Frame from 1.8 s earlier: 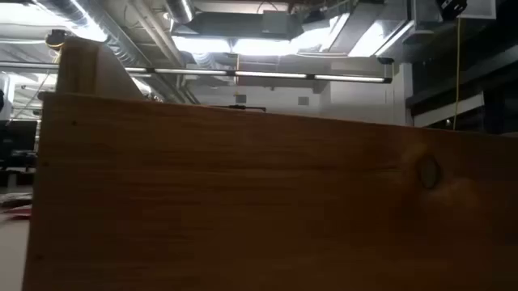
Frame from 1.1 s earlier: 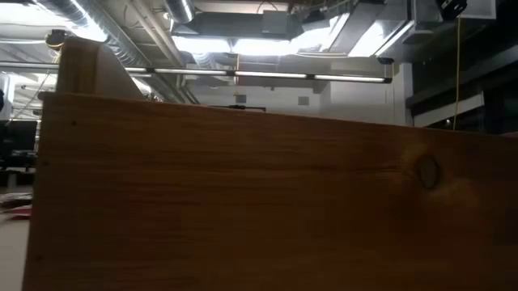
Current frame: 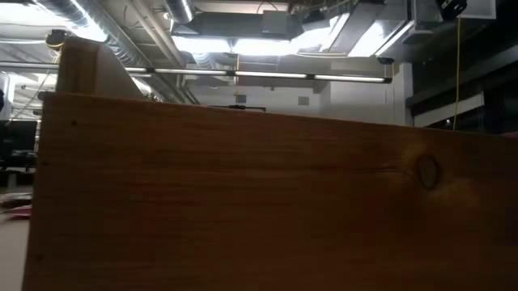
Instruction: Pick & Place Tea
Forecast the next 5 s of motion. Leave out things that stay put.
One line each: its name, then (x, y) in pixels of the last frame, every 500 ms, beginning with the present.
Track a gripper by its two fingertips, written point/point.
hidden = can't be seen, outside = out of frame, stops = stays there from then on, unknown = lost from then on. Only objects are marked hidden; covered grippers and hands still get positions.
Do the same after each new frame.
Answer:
robot's left gripper: outside outside outside (175, 36)/(174, 36) (190, 88)/(190, 88) (220, 112)/(220, 111) (228, 124)/(228, 123) (236, 156)/(236, 156) (237, 173)/(238, 173) (235, 181)/(239, 175) (239, 169)/(244, 160)
robot's right gripper: outside outside outside outside (331, 67)/(331, 73) (313, 127)/(313, 127) (295, 169)/(295, 169) (292, 171)/(292, 171) (291, 200)/(291, 200) (285, 205)/(285, 206) (281, 203)/(281, 203)

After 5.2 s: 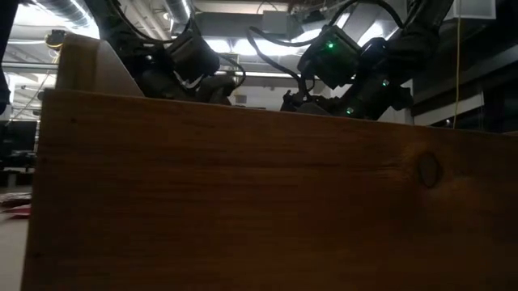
robot's left gripper: (233, 172)/(239, 164) (225, 194)/(231, 186) (232, 188)/(235, 184) (238, 176)/(238, 175) (235, 168)/(235, 168) (243, 164)/(243, 164) (232, 176)/(232, 175) (229, 187)/(230, 187) (234, 183)/(235, 183) (243, 145)/(243, 145) (266, 53)/(266, 53)
robot's right gripper: (281, 202)/(281, 203) (278, 200)/(278, 200) (276, 198)/(276, 198) (275, 187)/(277, 189) (274, 150)/(276, 153) (274, 150)/(276, 154) (274, 151)/(277, 154) (277, 154)/(279, 157) (279, 156)/(281, 159) (305, 145)/(306, 148) (347, 137)/(348, 140)

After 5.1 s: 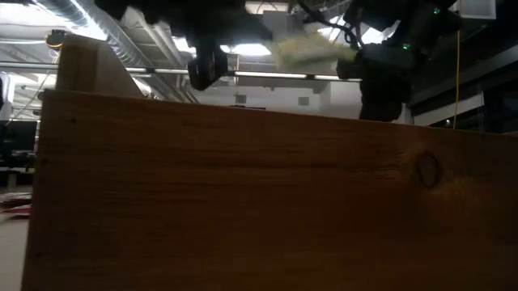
wooden box: (274, 197) (274, 197) (274, 197) (269, 196) (262, 195) (262, 195) (262, 195) (285, 196) (383, 199) (415, 193) (421, 192)
yellow-green tea packet: (310, 51) (341, 61) (353, 110) (342, 124) hidden hidden hidden hidden hidden hidden hidden
robot's left gripper: (269, 35)/(269, 35) (307, 14)/(307, 14) (309, 98)/(309, 98) (303, 90)/(305, 87) (295, 59)/(303, 39) (121, 31)/(116, 15) (5, 82)/(5, 82) (89, 202)/(89, 202) (259, 177)/(259, 177) (331, 147)/(331, 147) (260, 134)/(260, 134)
robot's right gripper: (356, 142)/(357, 145) (380, 154)/(380, 155) (388, 155)/(387, 157) (387, 155)/(387, 157) (388, 154)/(387, 156) (425, 119)/(420, 124) (500, 99)/(489, 109) outside outside (513, 69)/(499, 83) (454, 40)/(445, 56)

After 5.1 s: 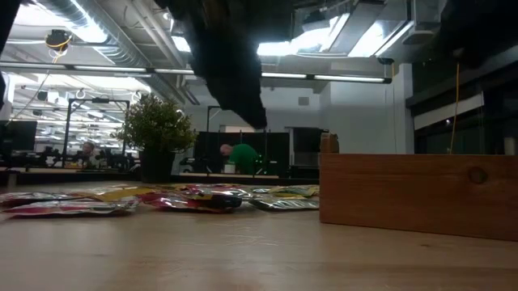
yellow-green tea packet: (292, 192) (292, 192) (292, 192) (292, 192) (292, 192) (289, 191) (284, 189) (278, 188) stops
robot's left gripper: (260, 122)/(260, 122) (306, 122)/(306, 122) (331, 172)/(331, 172) (280, 143)/(280, 143) (259, 151)/(259, 151) (267, 147)/(268, 146) (274, 163)/(277, 159) (274, 163)/(279, 158) (271, 168)/(277, 165) (269, 169)/(276, 164) (265, 173)/(273, 166)
robot's right gripper: (449, 36)/(440, 52) (436, 56)/(428, 70) (426, 70)/(420, 82) (365, 79)/(365, 86) (325, 102)/(327, 106) (317, 154)/(317, 155) (302, 178)/(302, 178) (292, 201)/(293, 201) stops

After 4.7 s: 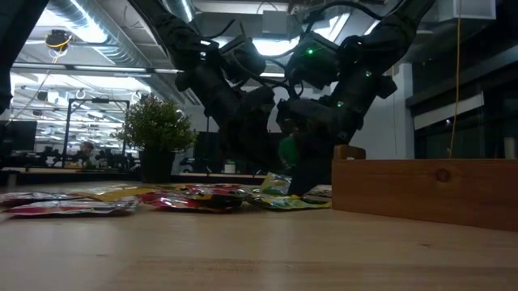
yellow-green tea packet: (274, 186) (274, 186) (273, 189) (273, 191) (276, 180) (261, 154) (272, 124) (294, 116) (316, 108) (445, 86) (464, 114)
robot's left gripper: (268, 170)/(275, 163) (265, 174)/(273, 167) (269, 195)/(277, 189) (278, 188)/(279, 187) (281, 169)/(281, 169) (256, 140)/(256, 140) (265, 114)/(265, 114) (268, 113)/(268, 112) (263, 114)/(260, 110) (259, 108)/(254, 104) (250, 113)/(244, 108)
robot's right gripper: (295, 205)/(295, 205) (294, 205)/(294, 205) (293, 205)/(293, 205) (292, 204)/(292, 204) (284, 190)/(285, 191) (275, 99)/(277, 108) (281, 104)/(282, 112) (286, 105)/(286, 106) (328, 85)/(328, 85) (441, 65)/(441, 65) (492, 91)/(493, 91)

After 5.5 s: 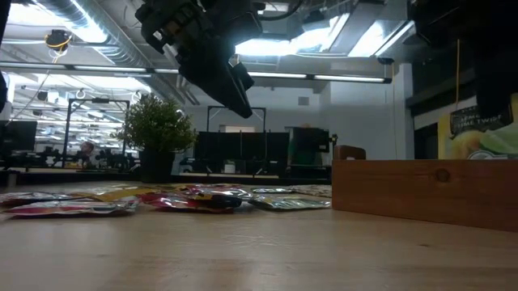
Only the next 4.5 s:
yellow-green tea packet: (482, 141) (485, 161) (487, 180) stops
red tea packet: (212, 191) (212, 191) (212, 191) (212, 191) (212, 191) (213, 190) (215, 189) (219, 189) (229, 189) (239, 189)
robot's left gripper: (247, 115)/(242, 110) (242, 118)/(237, 113) (230, 91)/(224, 85) (218, 98)/(216, 93) (173, 152)/(171, 148) (206, 147)/(206, 144) (197, 174)/(196, 173) (191, 203)/(190, 203) (198, 201)/(197, 201) (214, 195)/(214, 195)
robot's right gripper: (490, 120)/(493, 121) (468, 118)/(478, 124) (348, 81)/(354, 91) (306, 90)/(310, 94) (260, 117)/(263, 122) (253, 144)/(257, 148) (251, 143)/(255, 148) (252, 142)/(257, 148) (267, 149)/(273, 158) (267, 145)/(275, 159)

